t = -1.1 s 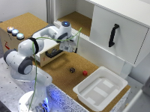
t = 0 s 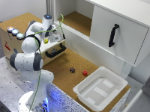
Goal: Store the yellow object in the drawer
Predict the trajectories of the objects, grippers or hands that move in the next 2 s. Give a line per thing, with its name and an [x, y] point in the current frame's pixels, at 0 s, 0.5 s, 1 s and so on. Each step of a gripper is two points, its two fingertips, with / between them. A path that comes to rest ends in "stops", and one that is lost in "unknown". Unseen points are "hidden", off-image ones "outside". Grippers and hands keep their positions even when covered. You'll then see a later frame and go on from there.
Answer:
yellow die: [46, 41] [45, 45] hidden [43, 46] [43, 46]
gripper: [48, 39]/[45, 40] [46, 42]/[44, 44] [46, 40]/[42, 42] [52, 36]/[45, 39] [57, 35]/[49, 37]

